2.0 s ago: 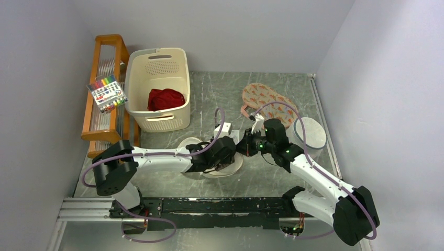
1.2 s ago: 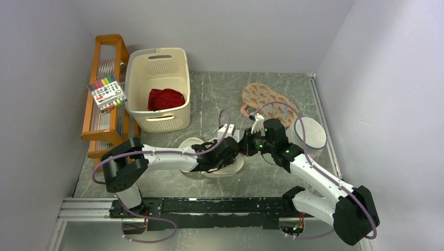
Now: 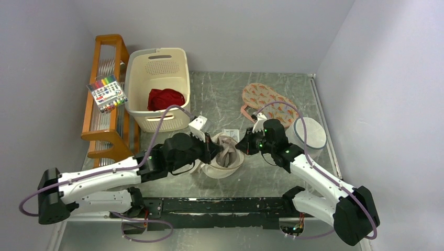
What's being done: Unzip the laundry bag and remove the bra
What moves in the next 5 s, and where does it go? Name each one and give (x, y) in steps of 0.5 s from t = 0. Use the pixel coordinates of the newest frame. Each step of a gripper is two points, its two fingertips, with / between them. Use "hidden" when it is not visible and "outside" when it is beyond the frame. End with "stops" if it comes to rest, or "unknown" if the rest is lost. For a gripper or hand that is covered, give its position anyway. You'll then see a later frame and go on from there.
taupe bra: (225, 150) (219, 144) (211, 119) (196, 85) (170, 70) (166, 84) (162, 89) (167, 89) stops
robot's left gripper: (222, 147)/(222, 147) (210, 137)/(210, 137) (207, 112)/(207, 112) (192, 72)/(192, 72) (169, 52)/(169, 52) (156, 67)/(156, 67) (154, 64)/(167, 62) (185, 105)/(199, 106) (191, 151)/(206, 151) (177, 153)/(189, 151) (175, 151)/(183, 150)

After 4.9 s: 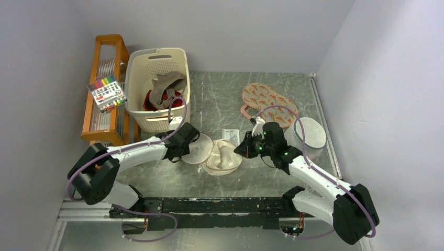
white round mesh laundry bag: (210, 154) (210, 154) (205, 152) (193, 144) (189, 148) (193, 152) (195, 154) (196, 156) (194, 159) stops
robot's left gripper: (176, 150)/(183, 149) (178, 152)/(181, 151) (172, 144)/(172, 144) (160, 126)/(160, 126) (166, 122)/(166, 122) (178, 124)/(178, 124) (185, 130)/(185, 130) (189, 134)/(193, 138) (188, 131)/(201, 140) (195, 132)/(210, 139) (183, 128)/(200, 132)
robot's right gripper: (235, 150)/(235, 150) (234, 151)/(235, 150) (224, 155)/(225, 154) (214, 153)/(215, 152) (210, 147)/(211, 147) (217, 126)/(229, 126) (194, 113)/(205, 120) (194, 129)/(196, 130) (203, 150)/(204, 150) (204, 157)/(206, 157) (209, 146)/(217, 146)

